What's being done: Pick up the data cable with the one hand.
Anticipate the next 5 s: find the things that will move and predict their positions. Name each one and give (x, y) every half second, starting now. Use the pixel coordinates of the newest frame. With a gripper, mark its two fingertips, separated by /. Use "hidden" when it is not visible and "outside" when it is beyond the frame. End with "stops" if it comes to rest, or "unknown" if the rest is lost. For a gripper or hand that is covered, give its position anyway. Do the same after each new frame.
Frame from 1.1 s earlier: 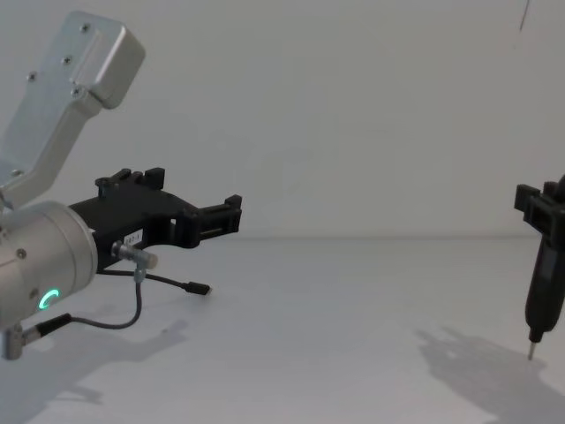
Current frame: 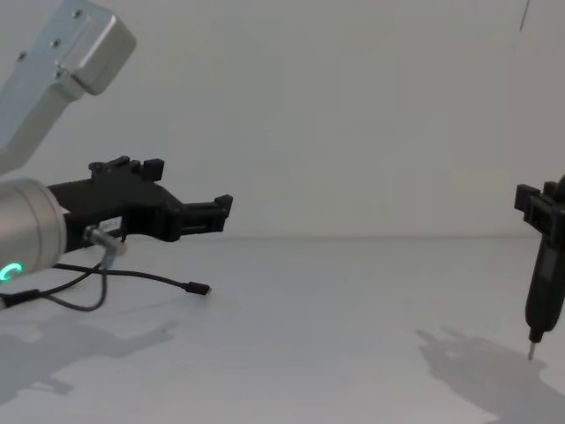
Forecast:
black data cable: (95, 269) (95, 269) (95, 269) (95, 269) (95, 269) (96, 269) (118, 263) (152, 262) (201, 271) (226, 284) (236, 289)
black voltage tester pen: (548, 269) (548, 269) (548, 269) (548, 269) (548, 269) (548, 269) (548, 269) (548, 269) (547, 260) (539, 219) (521, 197)
left gripper: (158, 167)/(227, 204) (127, 195)/(181, 237) (96, 223)/(135, 270) (87, 243)/(117, 293) (102, 261)/(120, 292) (109, 271)/(112, 281) (139, 247)/(142, 255) (176, 234)/(178, 242) (217, 241)/(218, 250) (238, 254)/(239, 264) (246, 259)/(246, 269)
right gripper: (519, 197)/(548, 193) (519, 197)/(548, 193) (519, 197)/(548, 193) (519, 197)/(548, 193) (519, 197)/(548, 193) (519, 197)/(548, 193) (519, 197)/(548, 193) (519, 197)/(548, 193) (518, 189)/(547, 185) (514, 147)/(544, 146) (499, 122)/(521, 124)

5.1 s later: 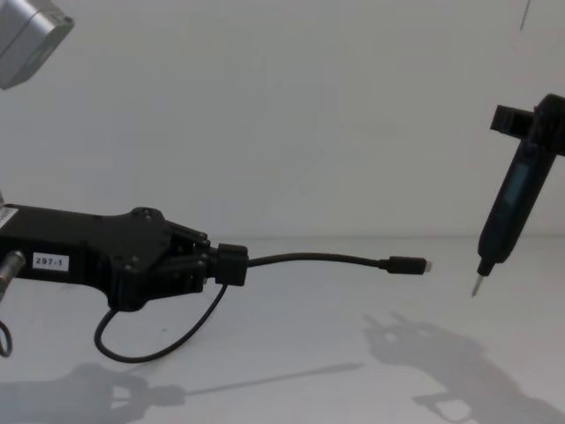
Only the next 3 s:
black voltage tester pen: (517, 193) (510, 197) (507, 177) (503, 168) (502, 164) (501, 163) (498, 167)
right gripper: (495, 117)/(516, 121) (486, 121)/(504, 119) (489, 100)/(510, 95) (489, 92)/(511, 84) (489, 89)/(513, 80) (488, 88)/(513, 79) (486, 93)/(510, 84)

